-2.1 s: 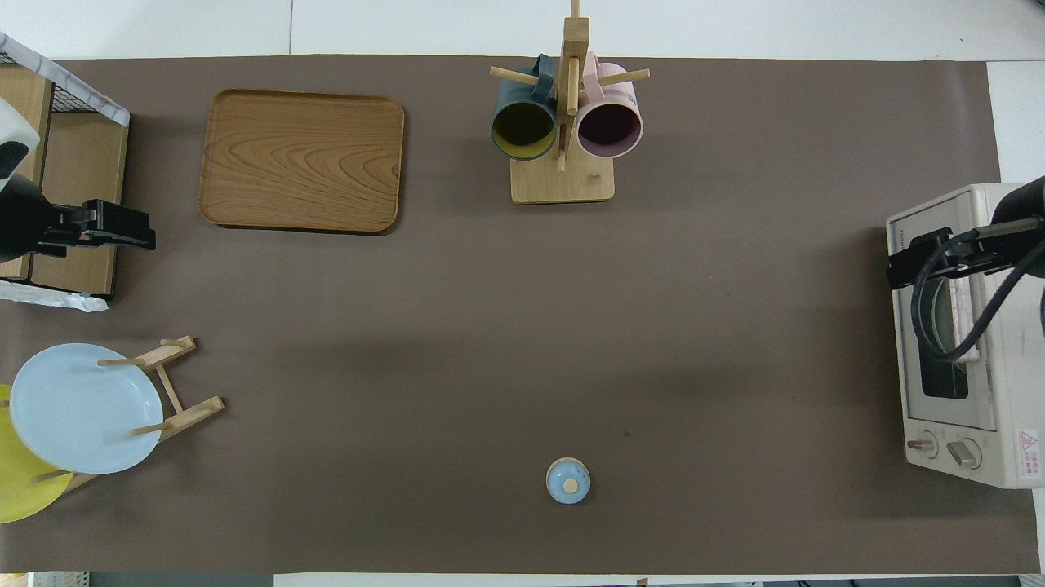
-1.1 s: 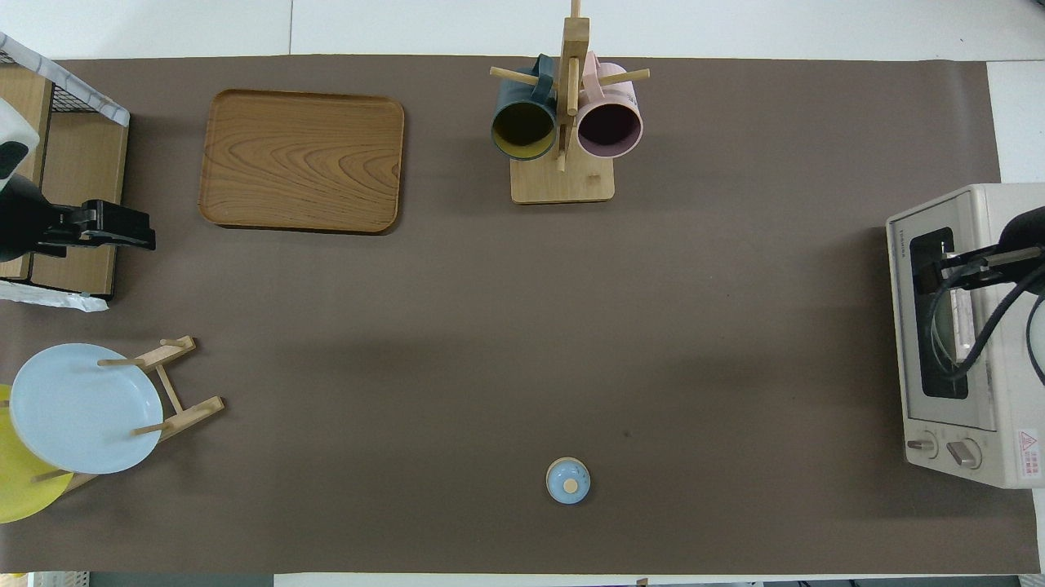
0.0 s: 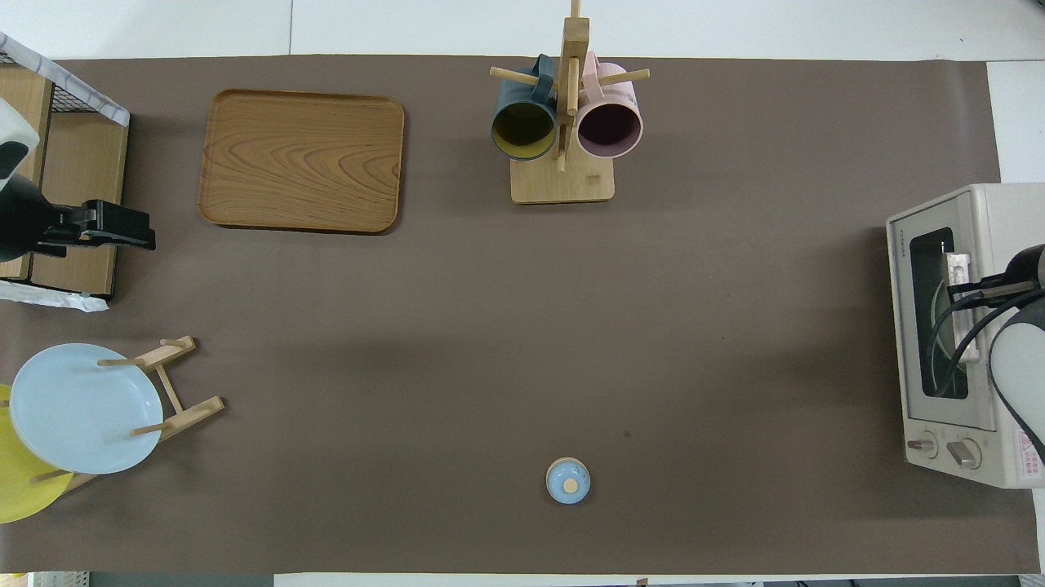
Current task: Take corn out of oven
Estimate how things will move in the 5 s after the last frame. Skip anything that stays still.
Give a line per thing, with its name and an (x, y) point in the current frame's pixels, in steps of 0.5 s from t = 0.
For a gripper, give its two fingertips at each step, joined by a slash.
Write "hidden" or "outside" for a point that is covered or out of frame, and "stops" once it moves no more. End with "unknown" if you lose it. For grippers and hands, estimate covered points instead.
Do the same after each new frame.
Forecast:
toaster oven door: (942, 313) (942, 313) (931, 313) (908, 313) (864, 317) (849, 319) stops
robot's right gripper: (970, 296)/(969, 296) (972, 302)/(971, 302) (948, 301)/(947, 301) (882, 298)/(882, 298) (805, 288)/(805, 289) (784, 291)/(784, 291) (730, 285)/(729, 285) (867, 300)/(831, 297) (892, 317)/(860, 313) (891, 331)/(863, 326) (867, 327)/(863, 327)

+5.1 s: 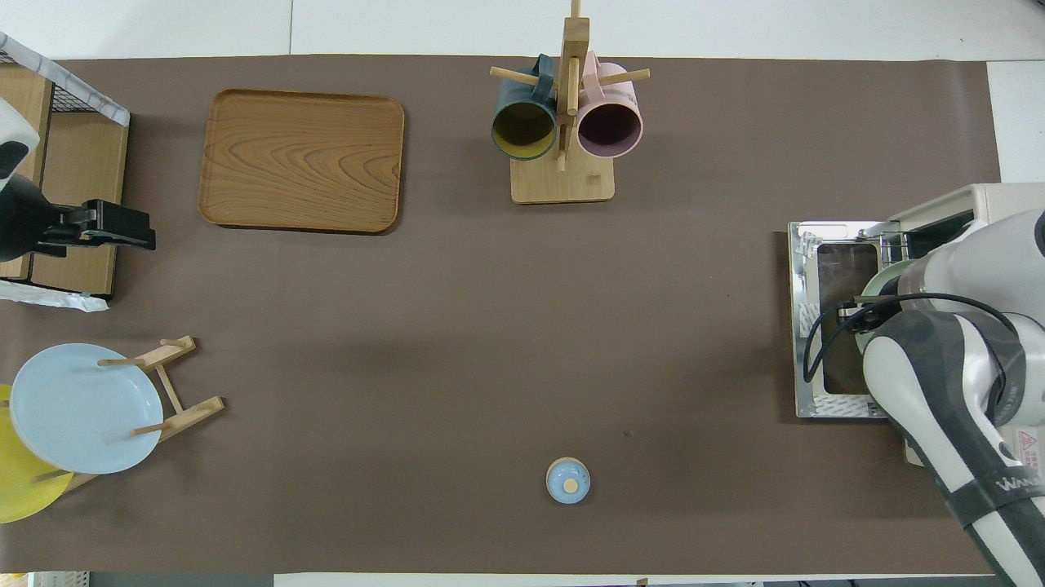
pale green plate: (916, 318) hidden hidden (585, 316) (565, 316) stops
yellow corn cob: hidden hidden hidden (598, 323) (574, 320) stops
robot's left gripper: (144, 237)/(59, 244) (144, 237)/(59, 244) (144, 237)/(59, 244) (144, 237)/(59, 244) (144, 237)/(59, 244) (144, 237)/(59, 244) (227, 242)/(146, 242) (409, 274)/(341, 259) (518, 311)/(459, 287) (560, 319)/(507, 290) (587, 330)/(536, 300)
robot's right gripper: (859, 325)/(855, 325) (774, 319)/(772, 319) (648, 308)/(646, 308) (534, 318)/(533, 317) (514, 310)/(506, 309) (523, 299)/(498, 295) (673, 336)/(666, 335) (794, 351)/(790, 351) (796, 352)/(791, 352) stops

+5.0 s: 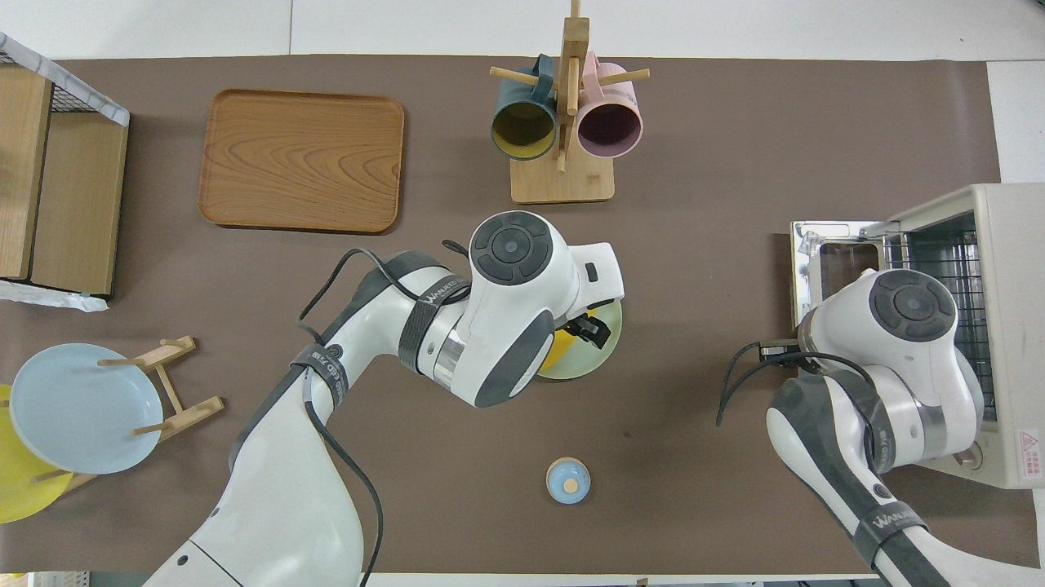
toaster oven door: (847, 320) (881, 317) (914, 315) (942, 313) stops
yellow corn cob: (568, 320) (568, 320) (568, 320) (567, 318) (538, 297) (430, 238) (332, 186) (307, 169) (292, 153) (286, 147) (286, 147)
robot's left gripper: (587, 330)/(536, 300) (589, 328)/(539, 300) (591, 337)/(545, 310) (582, 326)/(553, 311) (536, 283)/(504, 272) (431, 225)/(398, 221) (336, 184)/(303, 184) (316, 163)/(285, 165) (306, 150)/(275, 153) (306, 147)/(255, 147) (265, 135)/(204, 139)
robot's right gripper: (796, 359)/(792, 359) (855, 345)/(849, 345) (988, 335)/(977, 338) (975, 302)/(963, 304) (934, 286)/(916, 289) (945, 283)/(882, 293) (958, 279)/(870, 294) (974, 279)/(885, 292) stops

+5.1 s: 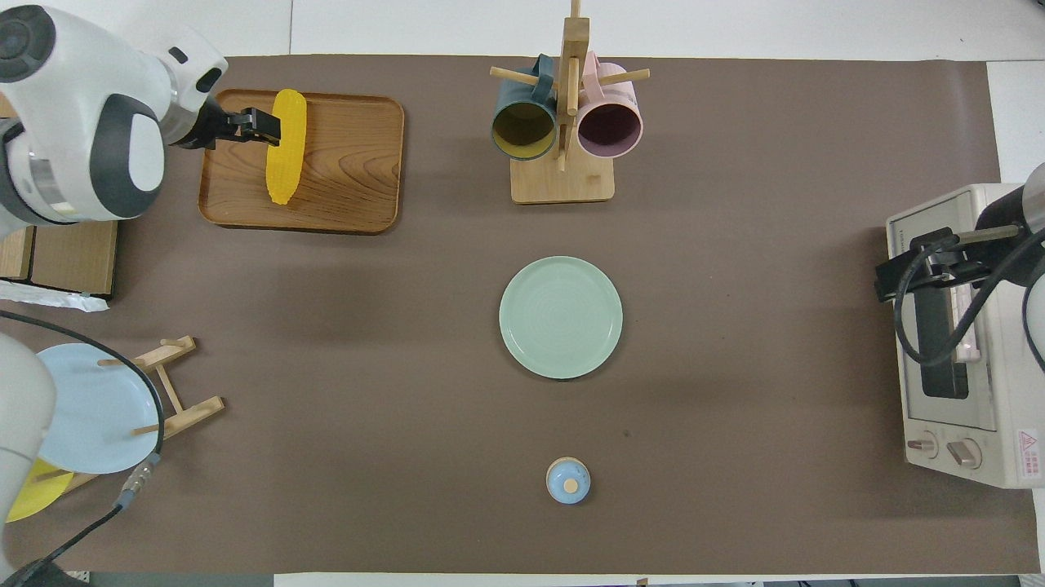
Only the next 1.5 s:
robot's left gripper: (239, 137)/(175, 142) (142, 210)/(57, 218) (103, 302)/(9, 312) (125, 271)/(35, 280)

